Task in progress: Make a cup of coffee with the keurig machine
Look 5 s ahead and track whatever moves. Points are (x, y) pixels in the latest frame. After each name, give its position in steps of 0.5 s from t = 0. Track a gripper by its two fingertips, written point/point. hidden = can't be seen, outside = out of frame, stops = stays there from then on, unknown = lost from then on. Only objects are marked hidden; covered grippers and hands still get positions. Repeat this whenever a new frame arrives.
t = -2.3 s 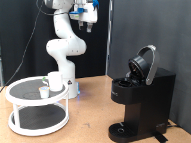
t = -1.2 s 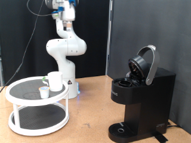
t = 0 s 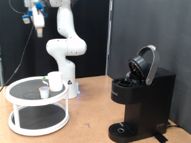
gripper: (38, 34)/(39, 37) (27, 34)/(28, 37) (31, 38)/(32, 41) (35, 52)/(36, 56) (42, 63)/(44, 67) (43, 69)/(46, 74) (43, 76)/(46, 80) (43, 81)/(46, 86) (44, 85)/(47, 91) (45, 87)/(48, 93) (45, 88)/(47, 92)

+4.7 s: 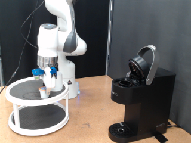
white coffee pod with orange and blue top: (44, 92) (44, 91) (44, 86) (45, 80) (61, 67) (72, 62) (91, 55) (110, 49) (121, 49) (121, 54) (119, 63)
gripper: (45, 87)/(48, 93) (45, 88)/(46, 91) (43, 80)/(44, 83) (43, 76)/(44, 79) (62, 64)/(63, 65) (70, 59)/(71, 60) (92, 50)/(93, 51) (109, 45)/(111, 46) (120, 45)/(123, 45) (120, 51)/(123, 52) (117, 60)/(120, 61)

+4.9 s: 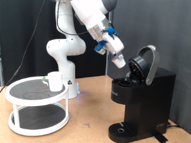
white coffee pod with orange and blue top: (119, 61) (120, 72) (122, 77) (123, 79) (124, 80) (124, 81) (125, 82) (125, 83) stops
gripper: (118, 58)/(121, 59) (119, 69)/(121, 70) (121, 74)/(124, 76) (122, 76)/(126, 78) (121, 76)/(127, 80) (121, 67)/(128, 70) (119, 68)/(125, 73) (118, 73)/(124, 77) (118, 75)/(124, 80) (117, 70)/(123, 74) (120, 59)/(124, 61)

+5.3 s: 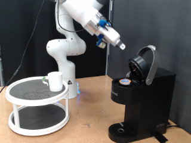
gripper: (120, 48)/(123, 49) (120, 40)/(123, 39) (133, 30)/(140, 29) (141, 29)/(149, 29) (145, 31)/(154, 30) (150, 34)/(161, 34) (152, 38)/(163, 39) (154, 41)/(161, 42) (156, 44)/(156, 45) (156, 47)/(156, 47) (152, 46)/(152, 46)

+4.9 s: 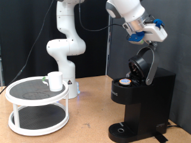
black Keurig lid with silver handle: (144, 65) (140, 66) (135, 70) (133, 74) (131, 79) stops
gripper: (154, 46)/(154, 46) (143, 46)/(143, 46) (129, 52)/(129, 52) (119, 60)/(119, 60) (113, 75)/(113, 75) (113, 76)/(113, 76) (113, 76)/(113, 76) (111, 71)/(111, 71) (111, 67)/(111, 67) (100, 65)/(100, 65) (94, 64)/(94, 64)

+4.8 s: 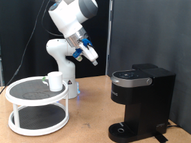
gripper: (95, 64)/(95, 64) (88, 61)/(88, 61) (76, 55)/(76, 55) (72, 53)/(72, 53) (55, 52)/(55, 52) (45, 52)/(45, 52) (44, 64)/(44, 64) (45, 70)/(45, 71) (45, 73)/(44, 75) (45, 77)/(44, 81) (46, 78)/(45, 81)

